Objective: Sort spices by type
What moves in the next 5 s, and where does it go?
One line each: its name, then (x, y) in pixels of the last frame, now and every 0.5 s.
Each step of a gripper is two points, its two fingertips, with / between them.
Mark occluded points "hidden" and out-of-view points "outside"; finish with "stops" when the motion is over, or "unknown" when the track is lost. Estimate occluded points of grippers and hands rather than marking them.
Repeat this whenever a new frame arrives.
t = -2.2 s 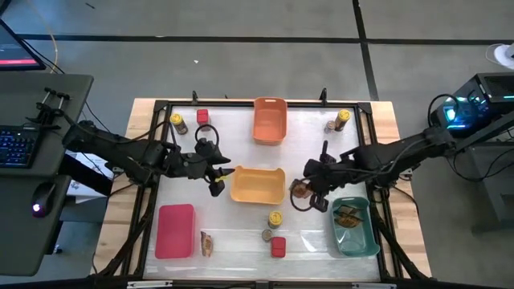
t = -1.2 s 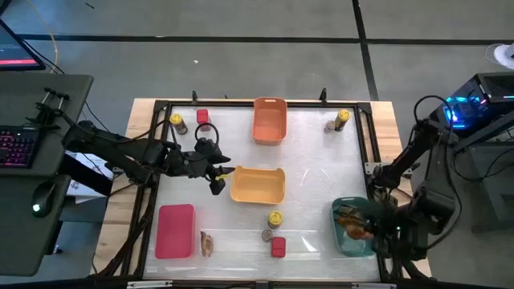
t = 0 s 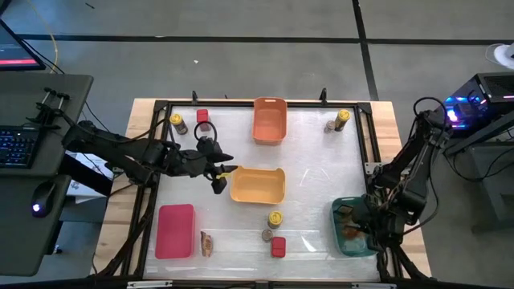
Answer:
brown spice packet: (206, 244) (206, 244) (206, 244) (206, 244) (206, 244) (206, 244) (206, 244) hidden hidden (223, 212) (263, 204)
robot's left gripper: (234, 158)/(237, 165) (234, 157)/(237, 165) (234, 157)/(237, 166) (233, 157)/(237, 166) (216, 193)/(216, 202) (194, 242)/(198, 245) (200, 240)/(205, 242) (199, 240)/(203, 242) (204, 241)/(206, 243) (218, 207)/(218, 207) (275, 186)/(275, 186)
robot's right gripper: (357, 230)/(357, 230) (356, 226)/(356, 226) (358, 228)/(357, 223) (366, 226)/(365, 217) (330, 206)/(331, 197) (319, 188)/(322, 179) (318, 187)/(321, 177) (318, 187)/(321, 177) (319, 187)/(321, 177) (317, 200)/(318, 191) (320, 193)/(319, 185)

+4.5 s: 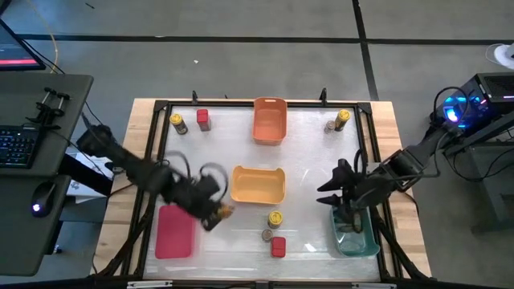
brown spice packet: (223, 212) (263, 204) (296, 199) (298, 202) (300, 203) stops
robot's left gripper: (218, 207)/(218, 207) (275, 186)/(275, 186) (292, 197)/(292, 197) (294, 197)/(294, 198) (295, 190)/(295, 197) (277, 162)/(278, 171) (248, 181)/(250, 187) (245, 184)/(246, 191) stops
robot's right gripper: (317, 200)/(318, 191) (320, 193)/(319, 185) (320, 173)/(321, 165) (320, 173)/(321, 164) (320, 172)/(321, 164) (312, 170)/(315, 163) (307, 188)/(311, 183) (300, 187)/(305, 183) (299, 189)/(305, 186) (296, 191)/(300, 187) (299, 196)/(304, 191)

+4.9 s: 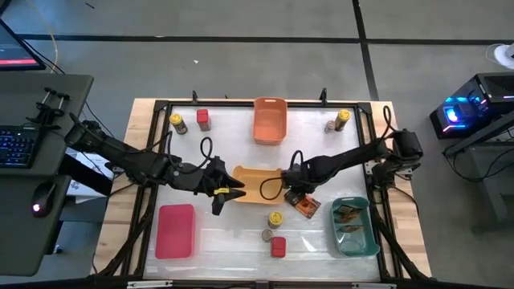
brown spice packet: (304, 203) (304, 203) (308, 197) (312, 198) (316, 211) (305, 203) (294, 189) (291, 185) (288, 184) stops
robot's left gripper: (245, 186)/(246, 193) (245, 186)/(246, 193) (245, 183)/(246, 190) (246, 166)/(248, 173) (252, 155)/(254, 161) (269, 176)/(270, 187) (280, 178)/(283, 191) (284, 174)/(288, 185) (279, 178)/(279, 178) stops
robot's right gripper: (299, 195)/(304, 190) (301, 195)/(305, 191) (304, 186)/(304, 186) (316, 191)/(316, 191) (329, 219)/(329, 219) (304, 194)/(304, 194) (298, 182)/(298, 182) (296, 179)/(296, 179) (296, 182)/(298, 178) (290, 189)/(292, 173) (284, 185)/(285, 174)

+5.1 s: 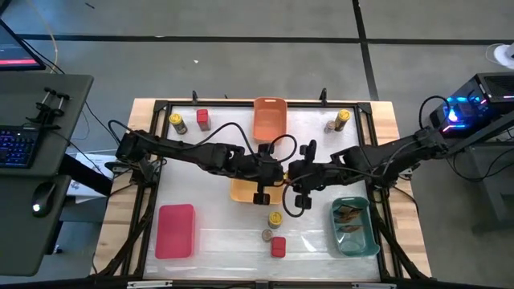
brown spice packet: (285, 181) (288, 177) (327, 205) (356, 243) (358, 239) (356, 237) (356, 237) (358, 240) (359, 244) stops
robot's left gripper: (282, 177)/(282, 177) (278, 172)/(278, 176) (242, 160)/(243, 168) (234, 158)/(236, 165) (235, 155)/(237, 161) (235, 152)/(237, 158) (235, 152)/(237, 158) (235, 153)/(237, 159) (235, 154)/(237, 160) (233, 153)/(235, 160) (217, 154)/(220, 161)
robot's right gripper: (284, 182)/(285, 175) (290, 173)/(291, 173) (331, 203)/(331, 203) (360, 229)/(360, 229) (362, 239)/(362, 239) (358, 236)/(358, 236) (358, 236)/(358, 236) (358, 237)/(358, 235) (363, 243)/(363, 236) (366, 240)/(366, 233) (323, 209)/(328, 200)

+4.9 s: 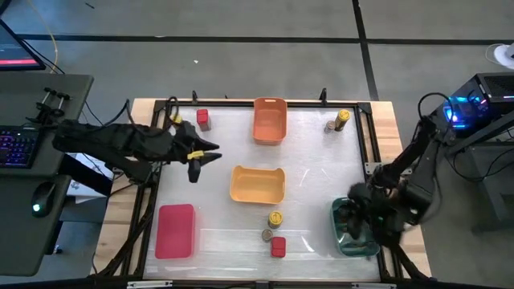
yellow-capped brown spice bottle: (341, 120) (341, 120) (341, 120) (341, 120) (341, 120) (341, 120) (341, 120) (341, 120) (341, 120) (341, 116) (325, 110)
robot's left gripper: (219, 148)/(222, 155) (213, 168)/(215, 180) (236, 142)/(241, 152) (227, 109)/(235, 113) (229, 90)/(234, 92) (226, 82)/(230, 84) stops
robot's right gripper: (333, 214)/(337, 206) (302, 159)/(314, 153) (332, 114)/(346, 117) (334, 106)/(348, 107) (334, 105)/(348, 104) (332, 113)/(349, 116) (338, 109)/(354, 114) (335, 111)/(352, 116) (334, 116)/(350, 119) (337, 117)/(347, 120) (330, 94)/(340, 96)

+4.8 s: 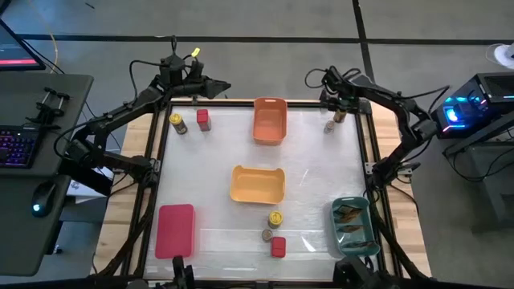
yellow-capped brown spice bottle: (341, 113) (302, 106) (279, 103) (279, 106) stops
yellow-capped gray spice bottle: (178, 124) (178, 124) (178, 124) (178, 124) (178, 124) (178, 124) (178, 124) (178, 124) (178, 124) (188, 133) (218, 138)
robot's left gripper: (227, 83)/(231, 85) (224, 80)/(228, 82) (224, 81)/(228, 82) (224, 81)/(228, 82) (224, 81)/(228, 82) (222, 80)/(226, 82) (184, 102)/(193, 105) (175, 116)/(175, 116) (171, 117)/(171, 117) (178, 130)/(178, 130) (214, 133)/(214, 133)
robot's right gripper: (336, 110)/(347, 112) (299, 83)/(309, 83) (275, 103)/(283, 99) (276, 106)/(285, 102) (273, 105)/(284, 99) (268, 92)/(279, 85) (266, 73)/(277, 66) stops

